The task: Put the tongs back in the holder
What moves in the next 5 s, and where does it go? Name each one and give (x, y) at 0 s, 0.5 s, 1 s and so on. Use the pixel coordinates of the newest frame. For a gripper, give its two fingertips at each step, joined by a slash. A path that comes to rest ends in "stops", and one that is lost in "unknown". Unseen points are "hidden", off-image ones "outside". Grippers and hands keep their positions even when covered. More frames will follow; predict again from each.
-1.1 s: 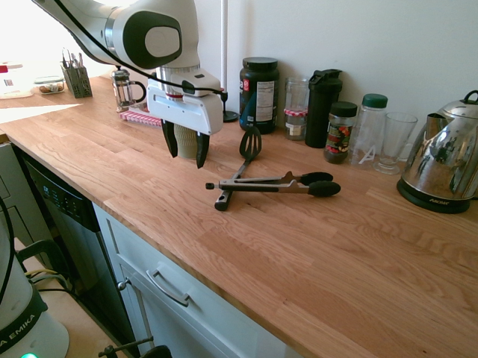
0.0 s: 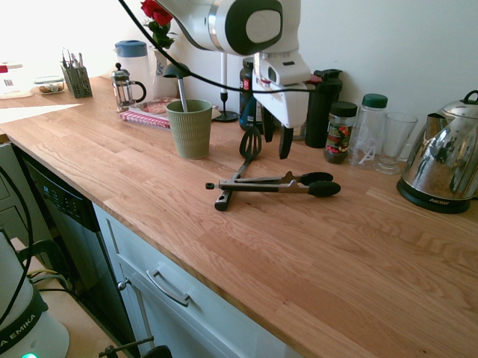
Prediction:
black and silver tongs: (278, 184) (278, 184) (278, 184) (276, 183) (277, 175) (266, 143) (227, 73) (197, 21) (202, 37) (206, 48) (207, 66)
gripper: (282, 154)/(269, 138) (294, 181)/(281, 164) (294, 180)/(283, 165) (290, 179)/(283, 170) (288, 178)/(286, 175) (286, 120)/(286, 120) (254, 22)/(254, 22) (202, 2)/(202, 2) (201, 19)/(201, 19) (207, 34)/(207, 34) (212, 57)/(212, 57)

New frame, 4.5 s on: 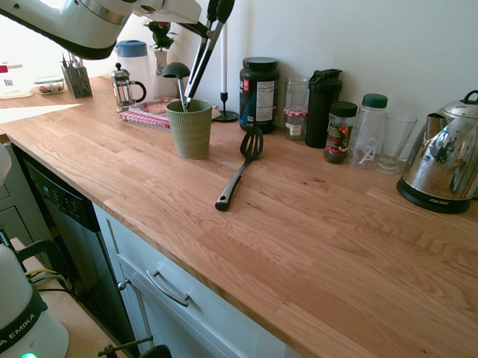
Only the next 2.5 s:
black and silver tongs: (206, 47) (207, 64) (209, 82) (208, 90) (205, 92) (203, 93)
gripper: (207, 32)/(207, 32) (212, 55)/(212, 55) (209, 76)/(209, 76) (206, 81)/(206, 81) (208, 72)/(201, 70) (204, 54)/(188, 51)

